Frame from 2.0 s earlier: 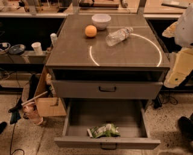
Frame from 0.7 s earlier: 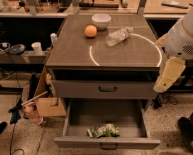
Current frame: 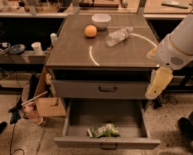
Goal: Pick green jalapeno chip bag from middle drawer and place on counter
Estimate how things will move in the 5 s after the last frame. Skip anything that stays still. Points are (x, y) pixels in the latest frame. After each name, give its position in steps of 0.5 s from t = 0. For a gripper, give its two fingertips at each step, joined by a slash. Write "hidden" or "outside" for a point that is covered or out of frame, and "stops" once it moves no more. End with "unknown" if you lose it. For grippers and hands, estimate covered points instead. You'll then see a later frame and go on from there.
robot gripper with yellow fingers: (147, 56)/(148, 97) (143, 62)/(144, 101) (141, 66)/(141, 105) (139, 70)/(139, 108) (138, 74)/(136, 111) (135, 79)/(135, 113) (132, 85)/(135, 115) (133, 85)/(134, 116) (133, 86)/(132, 118) (134, 89)/(131, 120) (133, 91)/(129, 123)

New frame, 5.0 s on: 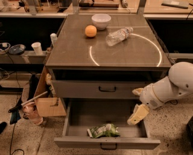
robot gripper with yellow fingers: (133, 91)/(129, 123) (131, 96)/(127, 126) (128, 100)/(125, 129) (125, 102)/(121, 131) (119, 103)/(116, 132) (114, 103)/(110, 132) (109, 101)/(105, 131) (107, 101)/(103, 130) (108, 101)/(103, 131) (109, 101)/(104, 131) (109, 101)/(104, 130)

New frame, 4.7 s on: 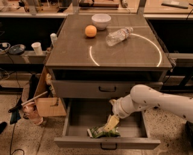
robot gripper with yellow fingers: (109, 101)/(104, 130) (109, 102)/(104, 129) (109, 104)/(104, 131) (109, 107)/(104, 134) (108, 108)/(102, 134) (108, 108)/(102, 133) (109, 107)/(103, 131) (111, 109)/(105, 132) (112, 113)/(107, 135) (111, 114)/(106, 133) (110, 117)/(106, 130)

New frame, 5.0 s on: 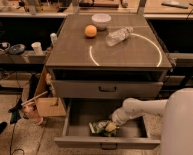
green jalapeno chip bag: (103, 128) (103, 127) (103, 126) (104, 124) (105, 123) (106, 121) (107, 118) (108, 116) (109, 114) (109, 112) (109, 110)
robot gripper with yellow fingers: (110, 117)/(106, 130) (109, 119)/(106, 129) (108, 121)/(107, 127) (108, 122)/(107, 126) (109, 120)/(108, 124) (110, 119)/(109, 122) (112, 116)/(111, 119) (114, 114)/(113, 117) (114, 112)/(114, 115) (115, 110)/(114, 113) (115, 107)/(114, 111)

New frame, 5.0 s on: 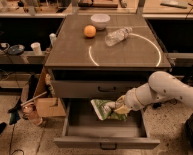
green jalapeno chip bag: (109, 110) (109, 108) (109, 107) (108, 106) (107, 97) (105, 85) (104, 75) (103, 65) (104, 57) (104, 48) (105, 43)
robot gripper with yellow fingers: (115, 107)/(114, 111) (115, 105)/(114, 109) (115, 104)/(114, 108) (114, 102)/(113, 106) (113, 92)/(112, 97) (112, 81)/(111, 85) (111, 70)/(110, 75) (110, 60)/(109, 65) (110, 52)/(109, 57) (110, 44)/(109, 49) (110, 39)/(109, 43)

